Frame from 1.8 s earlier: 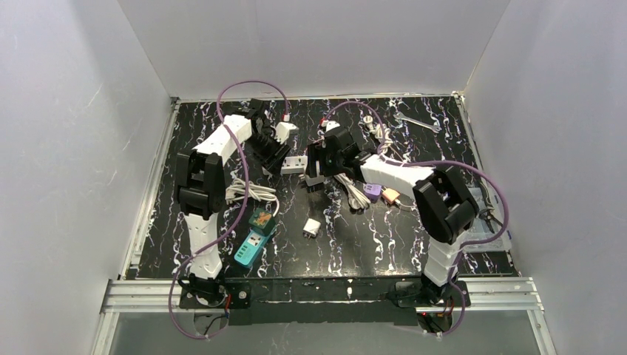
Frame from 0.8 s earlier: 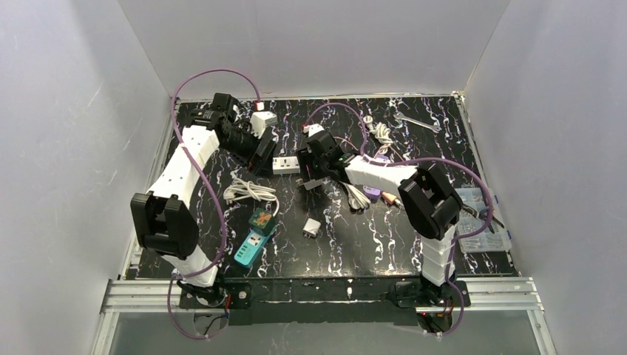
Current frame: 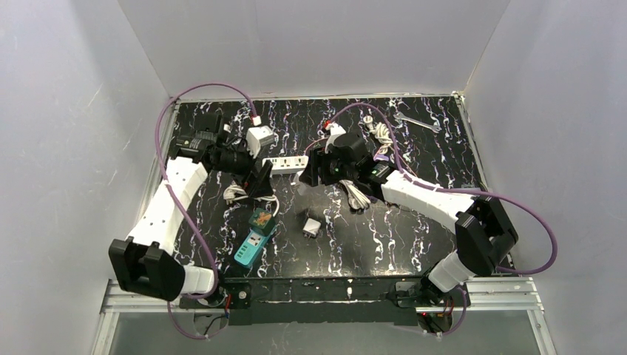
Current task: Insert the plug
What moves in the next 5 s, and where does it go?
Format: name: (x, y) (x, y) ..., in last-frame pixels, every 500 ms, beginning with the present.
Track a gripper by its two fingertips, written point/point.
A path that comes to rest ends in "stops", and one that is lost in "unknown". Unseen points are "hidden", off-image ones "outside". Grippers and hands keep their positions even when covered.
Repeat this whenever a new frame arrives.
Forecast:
white cube adapter: (304, 181) (296, 179) (297, 175) (297, 174) (297, 176) (296, 177) (296, 173) (296, 173) (330, 163) (354, 161) (364, 166)
left gripper: (254, 197)/(269, 192) (255, 212)/(273, 203) (269, 207)/(289, 197) (277, 201)/(296, 191) (281, 195)/(294, 182) (289, 191)/(292, 170) (290, 189)/(291, 167) (288, 189)/(289, 167) (277, 169)/(289, 154) (273, 166)/(288, 153) (276, 175)/(288, 161)
right gripper: (300, 177)/(313, 185) (294, 173)/(305, 181) (292, 171)/(303, 180) (291, 172)/(303, 181) (295, 169)/(308, 178) (296, 168)/(310, 176) (297, 166)/(309, 179) (297, 167)/(309, 178) (329, 156)/(341, 166) (351, 154)/(364, 163) (360, 159)/(374, 168)

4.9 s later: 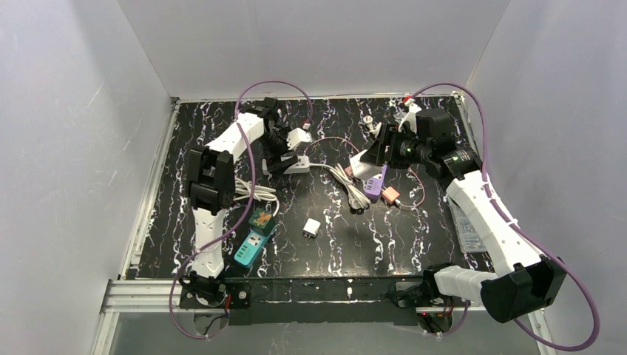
white cube adapter: (364, 166) (360, 169) (355, 172) (343, 174) (328, 175) (319, 178) (315, 181) (312, 182) stops
white power strip: (286, 166) (290, 176) (293, 185) (295, 190) stops
left gripper: (275, 174)/(287, 160) (279, 181)/(291, 167) (282, 188)/(295, 175) (274, 188)/(287, 174) (264, 183)/(275, 170) (258, 185)/(272, 172) stops
right gripper: (361, 159)/(374, 168) (357, 162)/(370, 171) (353, 166)/(366, 174) (343, 168)/(356, 176) (329, 170)/(340, 178) (314, 175)/(329, 176) (306, 178)/(324, 175) (302, 180)/(320, 176) (299, 181)/(317, 177) stops

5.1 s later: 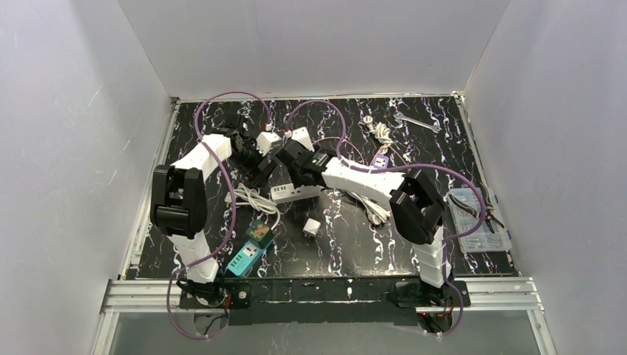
left gripper: (255, 187)/(270, 174) (252, 180)/(268, 166) (250, 173)/(265, 159) (245, 168)/(259, 153) (236, 171)/(248, 150) stops
right gripper: (298, 185)/(316, 181) (298, 189)/(317, 186) (299, 192)/(318, 191) (301, 206)/(320, 206) (305, 244)/(323, 242) (295, 250)/(313, 249) (294, 243)/(311, 241) stops

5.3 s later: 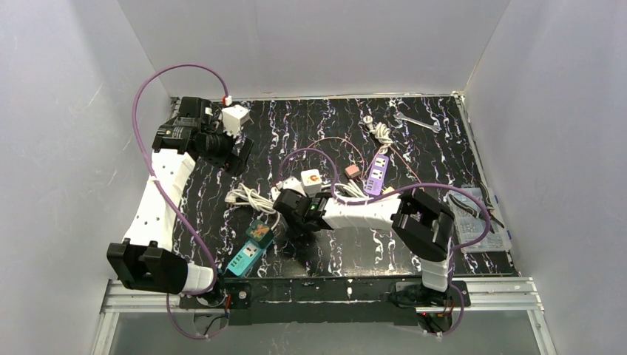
small white charger plug: hidden (281, 198) (268, 162) (262, 159) (257, 156) (258, 159) (262, 168) (261, 171) (264, 172) (302, 155) (369, 152)
left gripper: (235, 176)/(249, 154) (239, 186)/(257, 167) (241, 200)/(265, 182) (244, 197)/(266, 180) (243, 188)/(260, 172) (258, 173)/(252, 161) (258, 178)/(257, 164) (258, 182)/(257, 167) (253, 191)/(257, 176) (250, 201)/(268, 186) (295, 204)/(315, 192)
right gripper: (292, 240)/(308, 238) (276, 200)/(288, 195) (263, 165)/(275, 158) (256, 163)/(269, 156) (251, 158)/(264, 153) (258, 156)/(268, 161) (265, 153)/(275, 157) (264, 165)/(272, 168) (263, 167)/(272, 171) (301, 149)/(310, 155) (366, 147)/(377, 153)

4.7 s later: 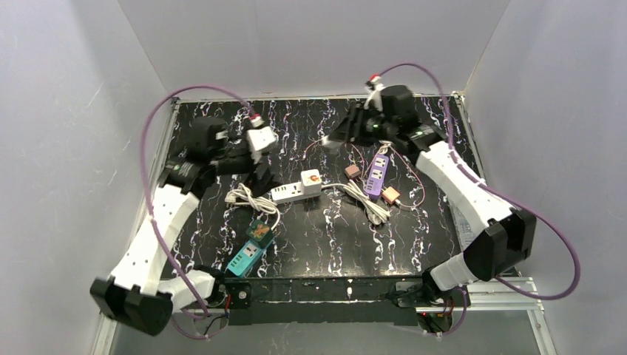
small white charger plug: (331, 142) (386, 157) (422, 167) (421, 166) (419, 164) (419, 163) (418, 163) (417, 163) (414, 164) stops
white power strip: (296, 192) (296, 192) (297, 192) (299, 192) (299, 192) (296, 192) hidden hidden hidden (277, 183) (275, 181)
left gripper: (257, 196)/(275, 183) (312, 208)/(333, 196) (342, 211)/(362, 205) (334, 202)/(350, 201) (337, 202)/(353, 201) (333, 200)/(348, 201) (328, 198)/(342, 201) (337, 200)/(351, 205) (329, 193)/(342, 199) (311, 185)/(325, 192) (325, 196)/(350, 189)
right gripper: (329, 136)/(339, 143) (382, 152)/(393, 157) (416, 162)/(429, 167) (414, 161)/(427, 166) (414, 159)/(426, 164) (414, 158)/(426, 163) (412, 158)/(425, 163) (411, 158)/(424, 163) (409, 159)/(421, 164) stops

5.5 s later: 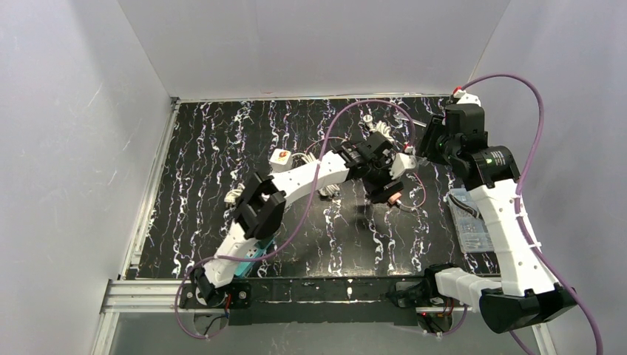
small white charger plug: (421, 161) (421, 161) (420, 161) (418, 164) (420, 165) (422, 165) (423, 166) (416, 170) (395, 188) (370, 202) (351, 210)
purple power strip: hidden (380, 175) (381, 174) (381, 171) (380, 171) (379, 172) hidden (369, 182) (347, 213) stops
orange charger with cable: (392, 195) (392, 195) (392, 195) (392, 195) (392, 195) (392, 195) (392, 195) (392, 195) (382, 210) stops
left gripper: (375, 201)/(400, 189) (372, 200)/(395, 187) (369, 196)/(390, 185) (352, 201)/(372, 192) (368, 192)/(389, 179) (378, 186)/(400, 171) (374, 187)/(396, 176) (346, 203)/(366, 190) (320, 225)/(346, 214) (302, 208)/(326, 198) (274, 186)/(288, 183)
right gripper: (417, 156)/(428, 161) (416, 156)/(427, 161) (415, 156)/(427, 161) (413, 159)/(425, 164) (415, 159)/(427, 165) (417, 159)/(429, 165) (418, 160)/(430, 166) (411, 164)/(422, 170) (390, 183)/(402, 188) (365, 198)/(378, 200) (346, 207)/(359, 208)

